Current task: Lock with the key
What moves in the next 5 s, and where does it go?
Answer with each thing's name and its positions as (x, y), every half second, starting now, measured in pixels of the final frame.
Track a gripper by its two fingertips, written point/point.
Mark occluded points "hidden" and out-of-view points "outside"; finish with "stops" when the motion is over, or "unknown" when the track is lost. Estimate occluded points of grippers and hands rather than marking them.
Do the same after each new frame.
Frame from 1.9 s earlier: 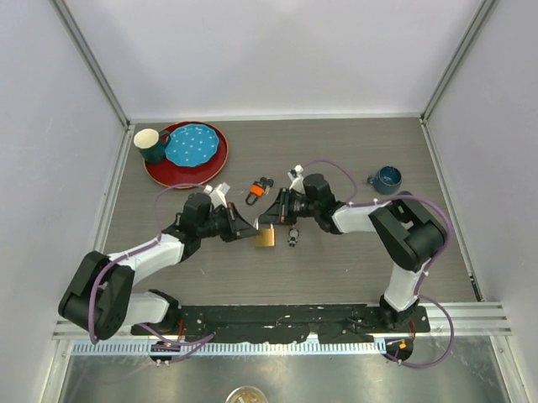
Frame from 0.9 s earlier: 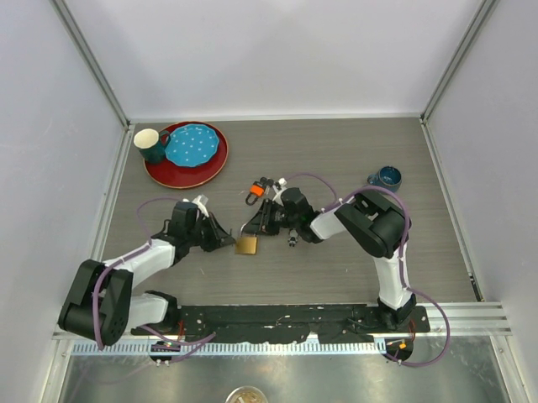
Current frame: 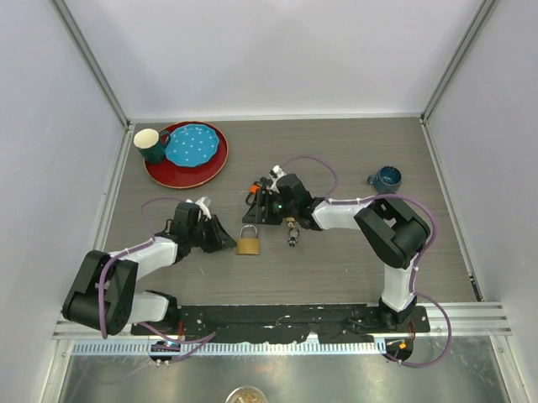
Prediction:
key with figurine keychain: (293, 235) (293, 235) (293, 235) (293, 235) (293, 235) (293, 235) (293, 235) (293, 235) (292, 235) (286, 227) (282, 222)
robot's left gripper: (232, 244)/(235, 242) (222, 244)/(239, 237) (220, 240)/(238, 234) (227, 222)/(245, 215) (265, 210)/(285, 207) (282, 219)/(300, 221) (284, 216)/(298, 218) (285, 214)/(299, 216) (289, 216)/(293, 217) (282, 216)/(288, 218) (278, 195)/(285, 198)
robot's right gripper: (243, 221)/(255, 222) (245, 212)/(258, 213) (254, 202)/(268, 203) (293, 188)/(307, 195) (314, 183)/(329, 192) (320, 183)/(335, 193) (320, 183)/(335, 193) (321, 183)/(335, 193) (321, 183)/(335, 193) (320, 182)/(334, 192) (317, 171)/(328, 177)

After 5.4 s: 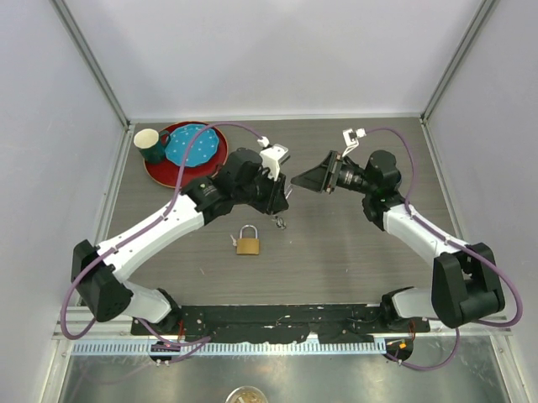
small long-shackle brass padlock: (285, 197) (287, 198) (290, 200) (291, 200) (292, 196) (293, 193) (293, 192) (291, 188) (284, 180) stops
robot's left gripper: (281, 201)/(287, 205) (285, 202)/(290, 205) (287, 201)/(293, 205) (277, 193)/(298, 205) (276, 184)/(292, 192) (285, 192)/(294, 197) (292, 197)/(293, 198) (292, 201)/(293, 202) (286, 191)/(287, 192) stops
robot's right gripper: (293, 178)/(298, 178) (291, 181)/(293, 180) (290, 186)/(290, 186) (289, 186)/(289, 186) (292, 180)/(292, 180) (292, 178)/(292, 178) (292, 176)/(292, 176) (295, 172)/(295, 172) (300, 170)/(300, 168) (300, 169)/(297, 165) (292, 167)/(290, 165)

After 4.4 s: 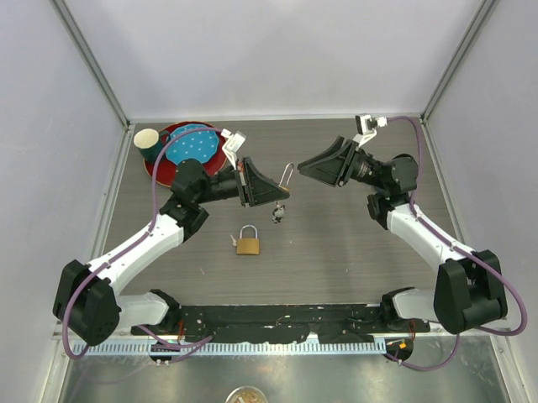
small long-shackle brass padlock: (286, 179) (287, 180) (287, 182) (287, 186) (287, 190) (289, 198) (288, 196) (287, 193) (285, 190) (285, 184) (286, 175)
key with figurine keychain: (278, 212) (277, 214) (276, 216) (272, 217) (270, 218) (269, 221) (269, 219) (268, 216) (266, 212) (267, 207) (271, 198)
robot's left gripper: (288, 192)/(288, 192) (288, 193)/(289, 194) (288, 195)/(289, 195) (288, 193)/(288, 194) (282, 197)/(283, 197) (281, 196)/(282, 196) (281, 193)/(282, 194) (281, 189)/(281, 189) (279, 187)/(280, 188) (280, 185)/(281, 185) (285, 175)/(285, 175)
robot's right gripper: (301, 169)/(298, 165) (293, 167)/(290, 164) (288, 167)/(288, 167) (289, 167)/(289, 167) (298, 182)/(298, 181) (303, 194)/(303, 194) (302, 192)/(302, 192) (299, 188)/(300, 188) (296, 186)/(297, 186) (294, 181)/(295, 181) (294, 171)/(294, 171)

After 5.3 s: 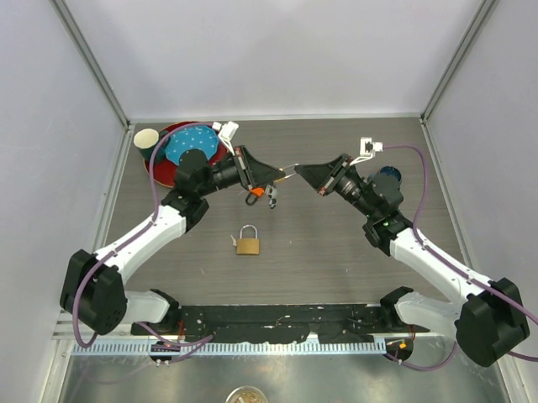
small long-shackle brass padlock: (286, 173) (277, 165) (281, 179) (285, 190) (283, 194) (284, 196) (285, 192) (286, 181) (287, 174) (290, 168) (291, 165)
key with figurine keychain: (272, 196) (267, 186) (284, 204) (294, 212) (288, 221) (290, 223) (289, 219) (290, 207) (289, 204) (290, 195) (291, 199)
robot's left gripper: (284, 173)/(285, 173) (279, 171)/(280, 171) (287, 187)/(288, 187) (287, 194)/(288, 195) (287, 202)/(288, 203) (288, 204)/(288, 205) (288, 204)/(288, 205) (280, 192)/(287, 202) (281, 191)/(290, 202) (291, 197)/(294, 202) (292, 200)/(293, 201)
robot's right gripper: (294, 168)/(294, 168) (282, 156)/(282, 156) (271, 166)/(272, 166) (280, 172)/(283, 166) (286, 182)/(287, 174) (279, 189)/(280, 183) (276, 188)/(277, 187) (280, 172)/(281, 172) (283, 163)/(283, 162) (285, 157)/(286, 157) (287, 154)/(288, 154)

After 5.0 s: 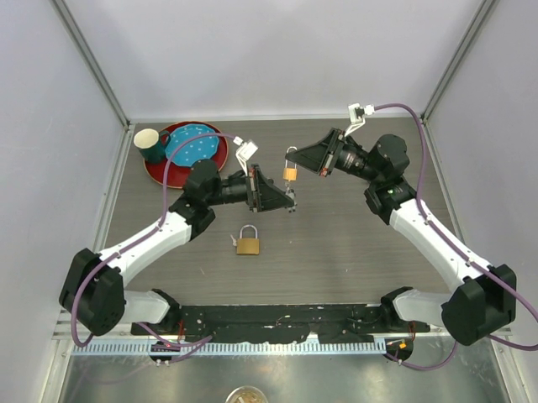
small long-shackle brass padlock: (291, 165) (291, 160) (290, 168) (291, 232) (284, 245) (280, 242) stops
key with figurine keychain: (291, 198) (288, 215) (286, 221) (274, 231) (269, 240) (268, 242) (267, 244) stops
robot's left gripper: (292, 200)/(293, 201) (291, 214)/(291, 216) (288, 221)/(290, 222) (275, 230)/(278, 230) (270, 238)/(273, 238) (269, 241)/(272, 241) (267, 248)/(270, 247) (268, 242)/(272, 242) (262, 240)/(276, 240) (265, 228)/(281, 229) (248, 218)/(267, 217)
robot's right gripper: (287, 154)/(288, 154) (288, 150)/(288, 150) (287, 156)/(288, 156) (287, 225)/(288, 225) (280, 239)/(280, 239) (275, 236)/(277, 237) (275, 231)/(281, 233) (277, 228)/(286, 231) (280, 222)/(293, 224) (280, 221)/(293, 223) (285, 215)/(300, 218)

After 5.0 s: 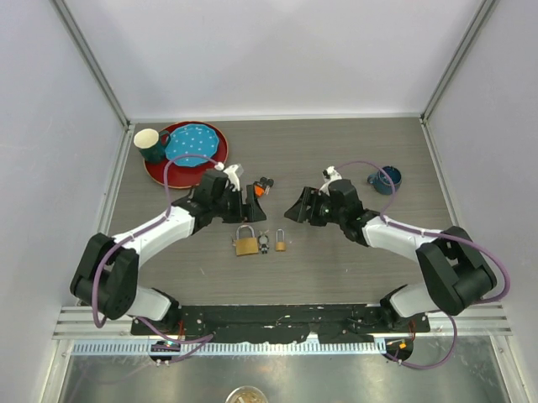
orange padlock with black keys: (259, 191) (259, 191) (259, 191) (259, 191) (261, 187) (263, 170) (256, 165) (256, 161) stops
robot's left gripper: (246, 217)/(266, 216) (244, 196)/(266, 199) (246, 190)/(267, 195) (252, 189)/(263, 193) (256, 190)/(267, 193) (263, 166)/(273, 163) (253, 164)/(262, 159) stops
robot's right gripper: (286, 214)/(301, 217) (297, 208)/(313, 212) (300, 206)/(315, 211) (300, 206)/(315, 211) (299, 203)/(314, 207) (299, 187)/(313, 190) (281, 185)/(290, 187) (268, 176)/(272, 185) (261, 177)/(259, 185) (261, 178)/(262, 185) (261, 186)/(274, 186)

